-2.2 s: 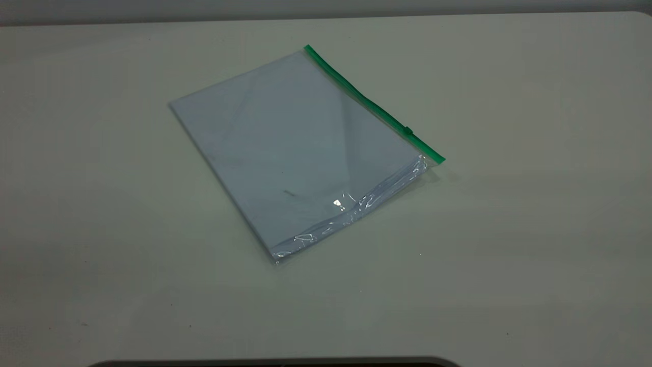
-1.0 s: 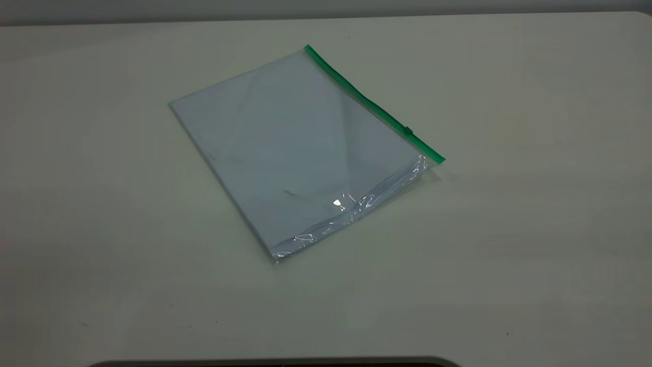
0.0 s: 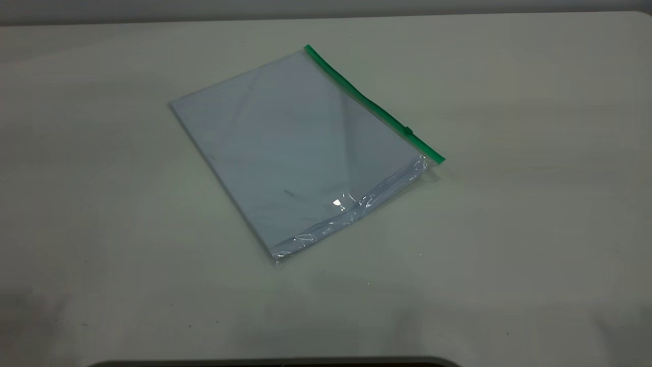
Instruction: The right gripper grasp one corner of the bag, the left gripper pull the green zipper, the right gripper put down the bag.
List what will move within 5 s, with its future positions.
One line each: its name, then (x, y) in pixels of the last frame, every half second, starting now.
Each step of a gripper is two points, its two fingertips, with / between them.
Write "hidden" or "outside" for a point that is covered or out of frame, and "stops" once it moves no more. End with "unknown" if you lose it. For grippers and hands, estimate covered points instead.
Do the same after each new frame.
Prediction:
robot's right gripper: outside (568, 57)/(606, 76) (472, 106)/(498, 126) (446, 153)/(468, 168) (397, 148)/(419, 163) (407, 170)/(413, 173) (400, 157)/(404, 160) (396, 140)/(407, 148) (402, 143)/(413, 150) (401, 129)/(410, 136) (396, 138)/(405, 144)

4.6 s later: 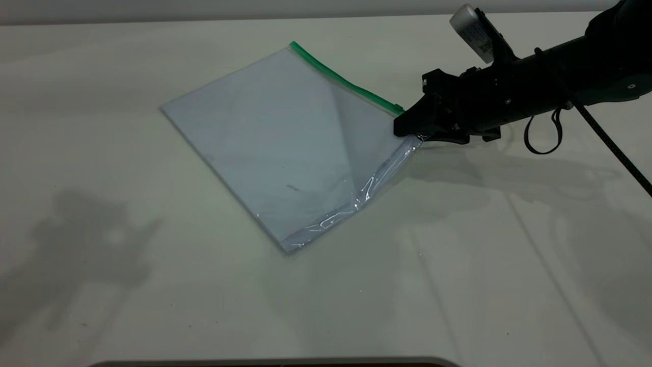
clear plastic bag with green zipper: (292, 140) (292, 143) (299, 145) (315, 119) (320, 107) (311, 128) (297, 137) (291, 139) stops
robot's left gripper: outside outside outside outside outside outside (322, 2)/(335, 24) (336, 27)/(345, 49) (347, 32)/(353, 47) (344, 37)/(349, 49) (345, 41)/(348, 50)
robot's right gripper: (401, 129)/(410, 135) (397, 139)/(406, 145) (399, 146)/(400, 146) (412, 68)/(413, 68) (381, 28)/(382, 28) (394, 47)/(395, 46) (370, 82)/(372, 82) (364, 81)/(365, 81) stops

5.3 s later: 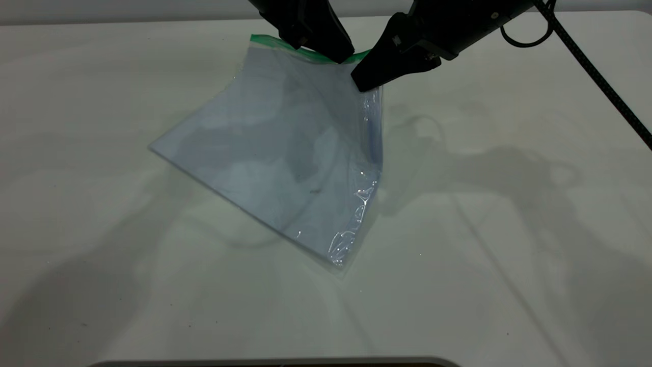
clear plastic bag with green zipper: (290, 141) (296, 141) (302, 141) (308, 141) (308, 139) (308, 137) (308, 137) (309, 138) (311, 134) (322, 126) (329, 124)
robot's left gripper: (345, 43)/(347, 48) (342, 37)/(344, 42) (327, 40)/(329, 45) (284, 50)/(287, 55) (292, 48)/(293, 52) (296, 10)/(302, 29) (318, 21)/(324, 40) (327, 27)/(329, 34) (325, 30)/(326, 32) (299, 34)/(299, 36) (268, 54)/(269, 56)
robot's right gripper: (365, 80)/(366, 79) (379, 61)/(380, 61) (383, 56)/(384, 56) (378, 48)/(379, 48) (378, 48)/(379, 48) (378, 47)/(379, 47) (378, 47)/(379, 48) (378, 48)/(379, 48) (378, 46)/(379, 46) (385, 15)/(386, 16) (386, 9)/(387, 9)

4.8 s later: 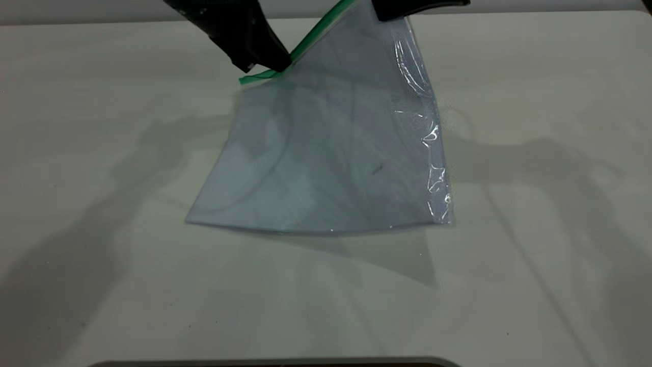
clear plastic bag with green zipper: (331, 124) (326, 123) (325, 124) (325, 125) (325, 146) (325, 167) stops
robot's left gripper: (282, 56)/(283, 58) (245, 61)/(246, 63) (211, 74)/(212, 76) (201, 57)/(206, 63) outside outside outside outside outside outside outside
robot's right gripper: (386, 10)/(387, 10) (385, 7)/(386, 8) (384, 7)/(385, 7) (384, 7)/(385, 7) (379, 28)/(385, 27) outside outside outside outside outside outside

